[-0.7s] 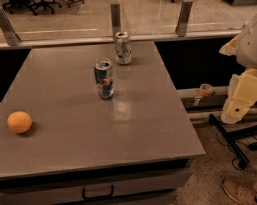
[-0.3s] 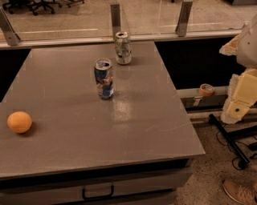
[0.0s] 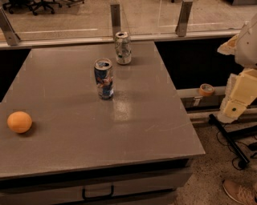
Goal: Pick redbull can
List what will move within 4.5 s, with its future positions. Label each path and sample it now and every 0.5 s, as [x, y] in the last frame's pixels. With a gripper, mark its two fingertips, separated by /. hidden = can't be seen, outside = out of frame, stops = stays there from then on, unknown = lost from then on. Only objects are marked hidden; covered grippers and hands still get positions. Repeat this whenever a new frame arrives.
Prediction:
robot gripper with yellow fingers: [218, 50]/[222, 119] [202, 55]/[200, 117] [181, 59]/[174, 116] [166, 62]/[156, 116] [156, 62]/[143, 112] [142, 61]/[123, 106] [130, 58]/[109, 101] [119, 58]/[97, 95] [106, 62]/[89, 84] [99, 65]/[88, 80]

